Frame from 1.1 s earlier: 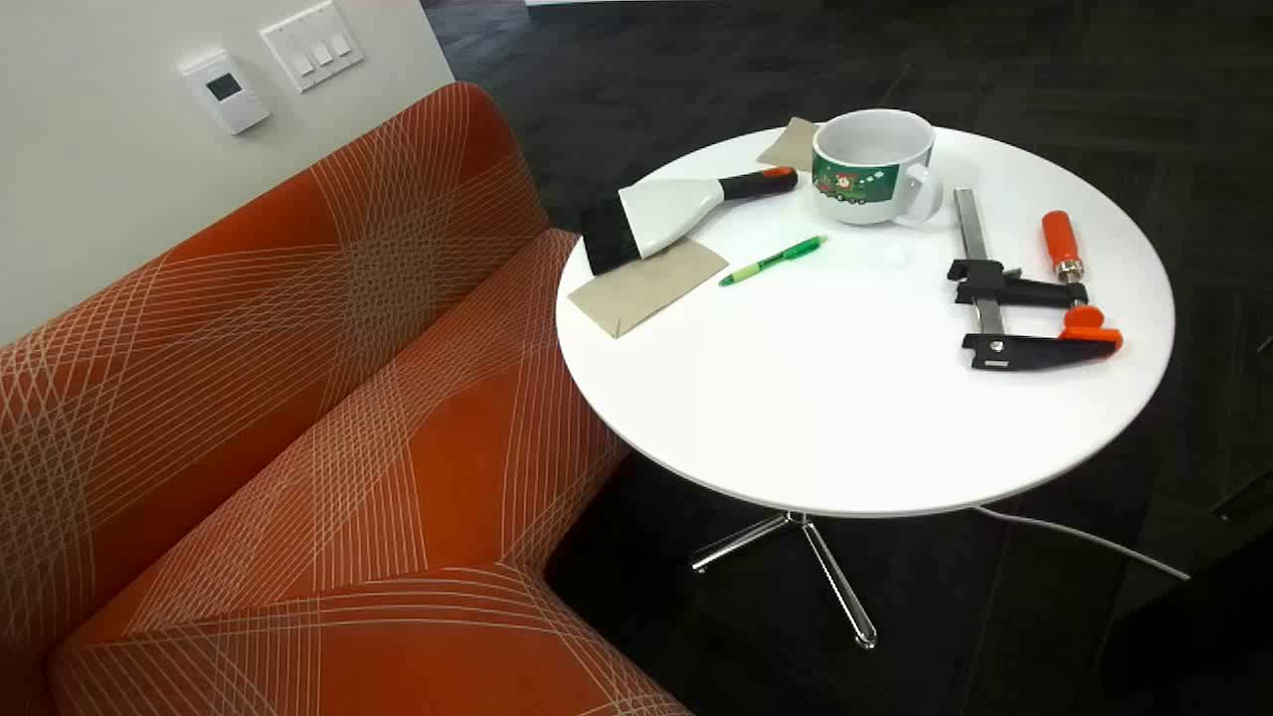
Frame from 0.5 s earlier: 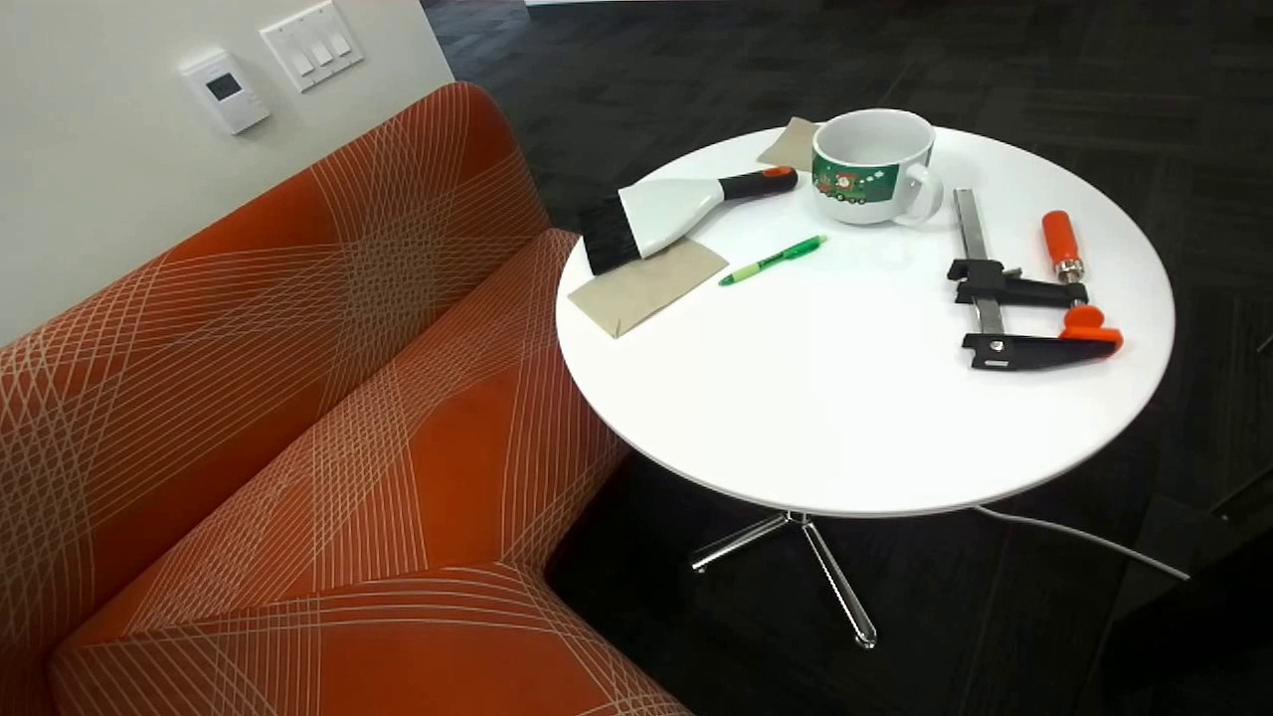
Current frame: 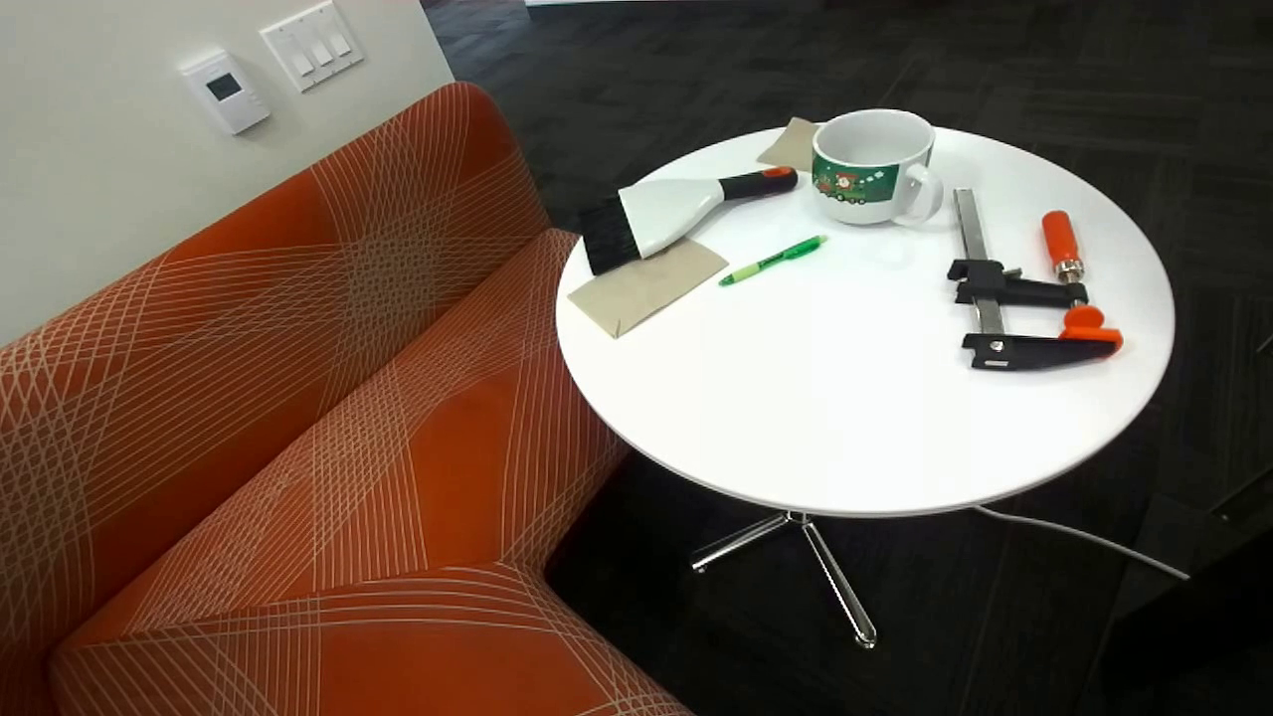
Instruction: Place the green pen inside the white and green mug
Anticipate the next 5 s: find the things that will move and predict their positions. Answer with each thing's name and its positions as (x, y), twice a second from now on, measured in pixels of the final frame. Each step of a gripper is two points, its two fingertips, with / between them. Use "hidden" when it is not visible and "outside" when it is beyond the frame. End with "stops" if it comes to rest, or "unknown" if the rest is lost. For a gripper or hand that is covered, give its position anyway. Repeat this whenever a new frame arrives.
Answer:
gripper: outside outside outside outside outside (805, 24)/(864, 61) (771, 110)/(819, 146) (759, 164)/(804, 200) (754, 197)/(793, 232) (745, 219)/(782, 253) (747, 235)/(783, 267)

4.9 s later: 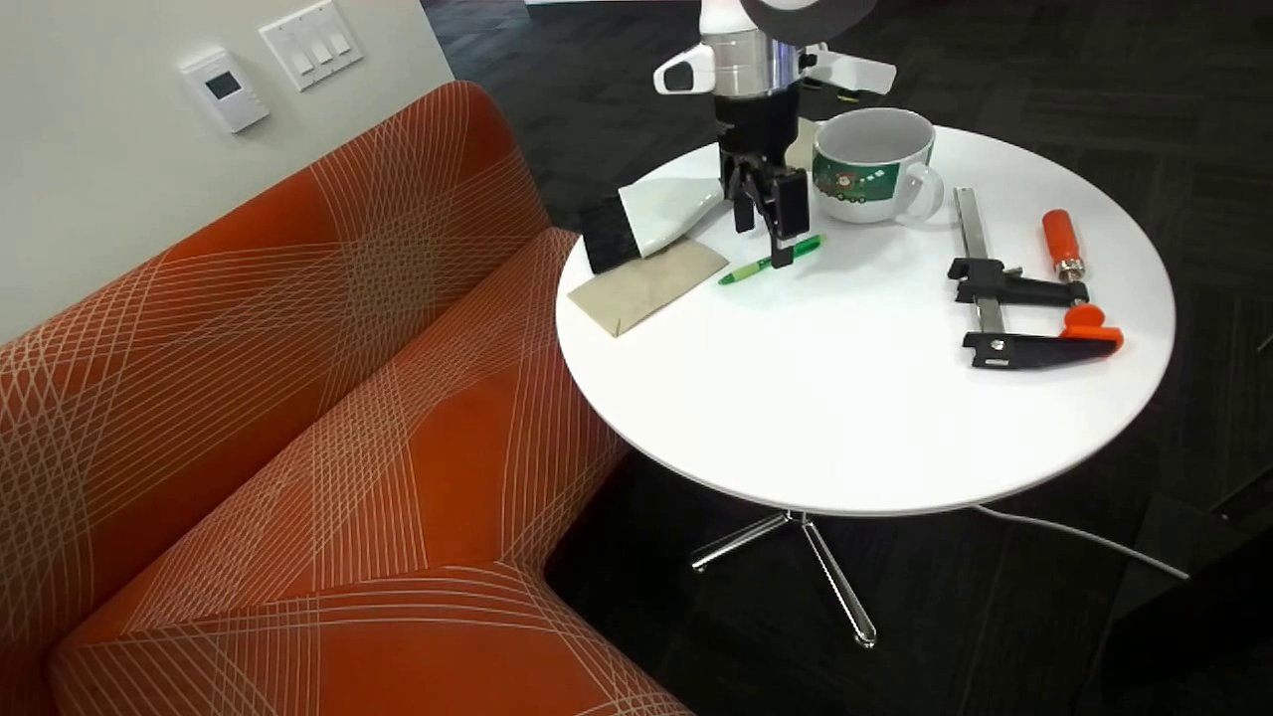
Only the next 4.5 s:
green pen: (772, 261) (772, 261) (758, 254) (732, 233) (728, 145) (740, 57) (789, 37) (813, 63) (827, 105) (839, 148)
gripper: (747, 233)/(783, 266) (747, 243)/(781, 275) (748, 249)/(760, 263) (733, 244)/(737, 249) (692, 145)/(694, 151) (728, 46)/(728, 53) (780, 26)/(778, 32) (805, 56)/(803, 62) (816, 95)/(814, 101) (837, 112)/(831, 126)

